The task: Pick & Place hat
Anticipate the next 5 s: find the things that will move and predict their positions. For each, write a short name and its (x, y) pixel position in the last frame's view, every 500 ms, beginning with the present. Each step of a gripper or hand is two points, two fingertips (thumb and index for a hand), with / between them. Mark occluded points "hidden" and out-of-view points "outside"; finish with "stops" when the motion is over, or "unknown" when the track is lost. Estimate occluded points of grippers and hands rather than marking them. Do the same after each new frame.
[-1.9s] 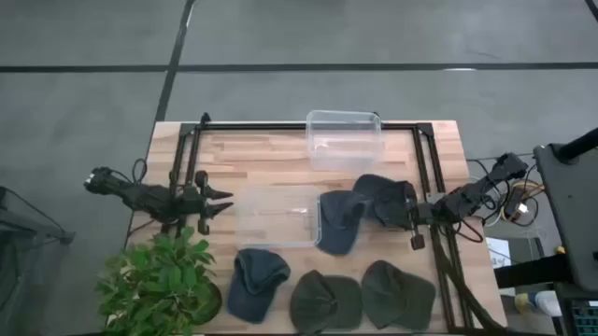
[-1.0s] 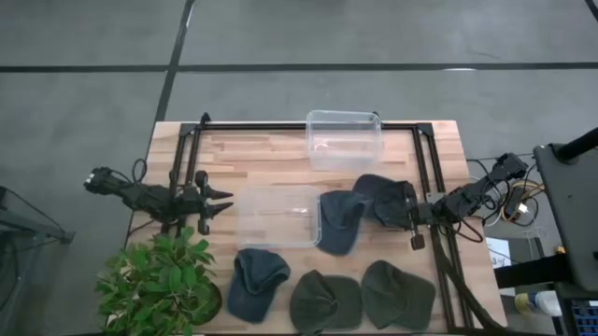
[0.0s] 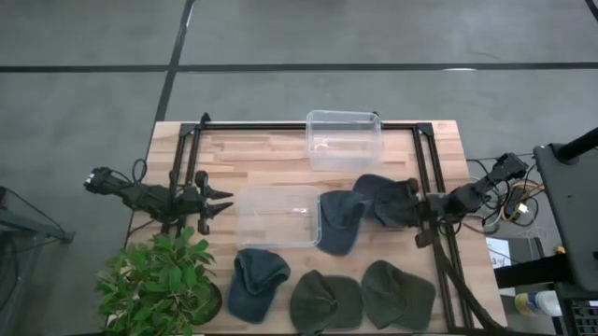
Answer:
blue baseball cap: (341, 221) (341, 221) (341, 221) (341, 221) (341, 221) (341, 223) (340, 224) (340, 217) (338, 197) (342, 156) (336, 129)
robot's right gripper: (388, 214)/(388, 212) (390, 201)/(389, 200) (363, 223)/(367, 217) (356, 246)/(365, 240) (351, 249)/(361, 244) (352, 235)/(362, 230) (357, 230)/(357, 229) (365, 219)/(365, 219) (363, 189)/(364, 189) (364, 145)/(364, 145) (356, 120)/(356, 120)

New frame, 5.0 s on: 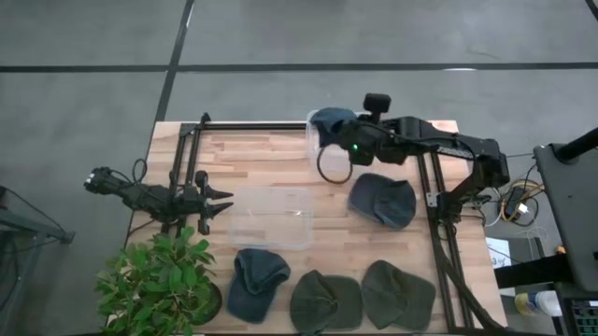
blue baseball cap: (336, 129) (337, 133) (342, 139) (342, 144) stops
human hand: outside outside outside (383, 330)/(389, 327) (377, 315)/(390, 322) outside outside outside outside outside outside
robot's right gripper: (356, 120)/(356, 120) (353, 117)/(353, 117) (349, 126)/(349, 125) (345, 137)/(345, 137) (347, 136)/(348, 130) (352, 125)/(356, 112) (359, 145)/(363, 131) (358, 190)/(360, 176) (364, 210)/(366, 196) (372, 241)/(374, 226) (391, 266)/(396, 251)

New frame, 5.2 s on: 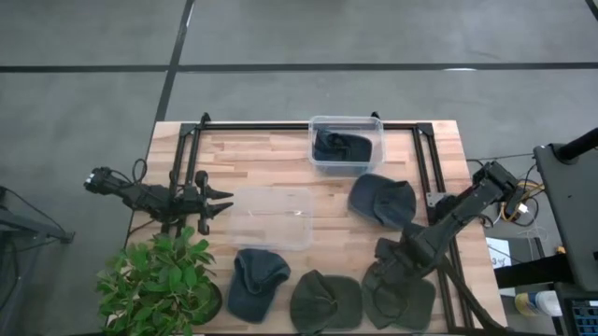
green baseball cap: (397, 296) (397, 296) (397, 296) (395, 295) (390, 293) (376, 278) (355, 252) (332, 222) (302, 195) (268, 169) (239, 150)
robot's left gripper: (232, 196)/(233, 203) (232, 196)/(233, 203) (232, 196)/(233, 203) (232, 196)/(233, 203) (232, 196)/(233, 203) (232, 196)/(233, 203) (232, 196)/(233, 203) (225, 186)/(224, 193) (221, 174)/(222, 180) stops
robot's right gripper: (401, 270)/(405, 256) (420, 280)/(425, 266) (418, 281)/(422, 267) (416, 281)/(418, 274) (413, 280)/(413, 280) (412, 266)/(412, 266) (397, 260)/(397, 259) (372, 226)/(372, 226) (349, 180)/(349, 180) (302, 155)/(303, 155) (281, 154)/(281, 154)

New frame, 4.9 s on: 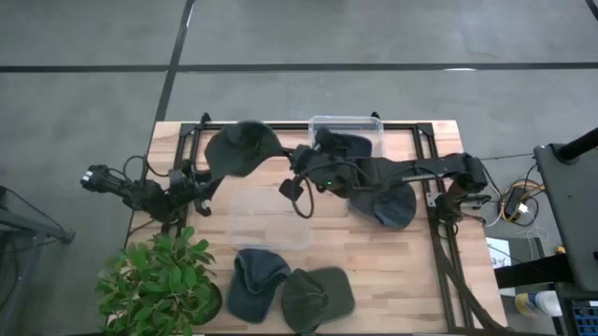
green baseball cap: (241, 148) (231, 154) (226, 152) (225, 149) (224, 147) (225, 141) (205, 132) (176, 124) (174, 125) (173, 130) (176, 141)
robot's left gripper: (221, 169)/(224, 175) (227, 174)/(229, 183) (226, 173)/(229, 182) (223, 170)/(226, 180) (224, 173)/(224, 175) (219, 171)/(219, 171) (200, 158)/(200, 158) (185, 155)/(185, 155) (188, 157)/(188, 157) (191, 159)/(191, 159) (201, 161)/(201, 162)
robot's right gripper: (284, 151)/(284, 151) (273, 154)/(273, 154) (270, 152)/(270, 152) (268, 154)/(268, 154) (267, 157)/(267, 156) (265, 160)/(267, 156) (260, 161)/(267, 145) (239, 169)/(246, 151) (215, 168)/(223, 151) (219, 161)/(220, 158) (226, 156)/(226, 156)

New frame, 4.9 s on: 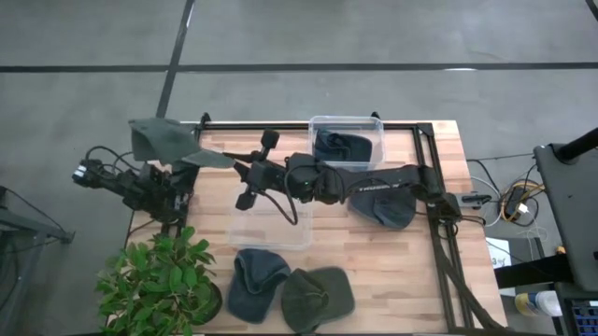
green baseball cap: (174, 144) (187, 128) (215, 152) (243, 177) (271, 202) (272, 212) (274, 222) stops
robot's left gripper: (200, 164)/(200, 165) (212, 162)/(213, 168) (221, 164)/(225, 173) (216, 156)/(221, 165) (209, 149)/(215, 157) stops
robot's right gripper: (223, 157)/(224, 157) (236, 140)/(236, 140) (279, 130)/(279, 130) (304, 160)/(305, 160) (296, 196)/(296, 195) (290, 212)/(290, 211) (290, 217)/(292, 215) (291, 214)/(300, 203) (317, 200)/(324, 187) (336, 225)/(342, 210) (338, 247)/(342, 232)

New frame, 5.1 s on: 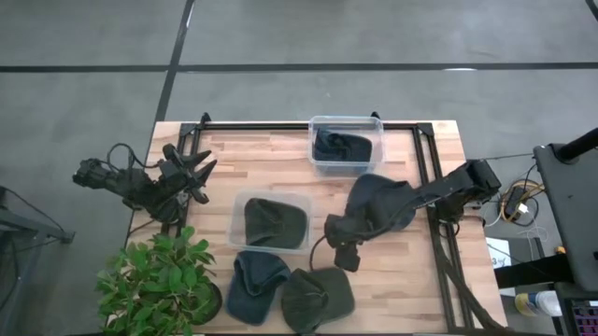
green baseball cap: (316, 299) (316, 299) (316, 299) (316, 299) (315, 296) (316, 294) (325, 294) (308, 250) (285, 220) (272, 217) (269, 217)
robot's right gripper: (338, 250)/(342, 235) (335, 265)/(337, 252) (334, 273)/(335, 261) (331, 276)/(332, 264) (328, 280)/(329, 271) (333, 274)/(333, 274) (342, 271)/(342, 271) (331, 239)/(331, 239) (309, 194)/(309, 193) (293, 201)/(293, 200) (291, 203)/(291, 203)

